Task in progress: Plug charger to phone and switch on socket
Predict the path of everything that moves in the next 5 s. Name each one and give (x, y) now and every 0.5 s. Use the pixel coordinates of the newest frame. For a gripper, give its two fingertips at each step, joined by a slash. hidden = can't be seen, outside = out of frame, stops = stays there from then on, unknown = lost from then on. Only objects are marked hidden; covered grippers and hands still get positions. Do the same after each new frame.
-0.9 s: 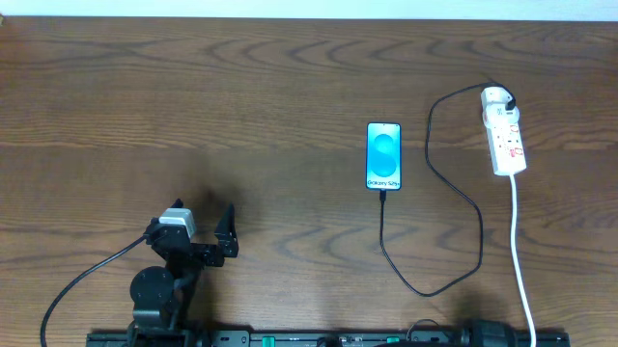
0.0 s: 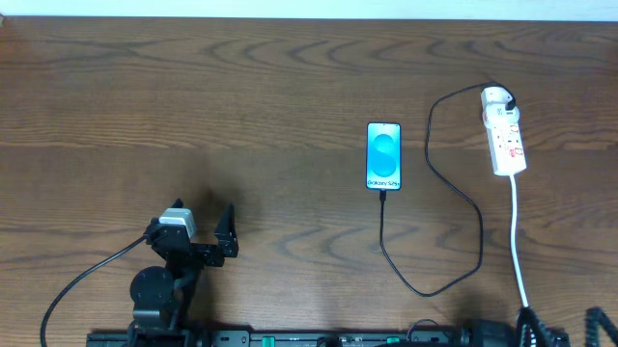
robot's left gripper: (182, 202)/(232, 208) (182, 202)/(232, 208) (182, 202)/(232, 208) (182, 202)/(232, 208) (182, 202)/(232, 208) (182, 202)/(232, 208) (182, 202)/(232, 208) (182, 202)/(232, 208) (176, 195)/(228, 202) (159, 197)/(212, 198) (158, 197)/(212, 198)
robot's right gripper: (558, 303)/outside (521, 224)/(596, 223) (458, 211)/(521, 189) (448, 201)/(505, 185) (460, 193)/(511, 195) (466, 196)/(518, 203) stops

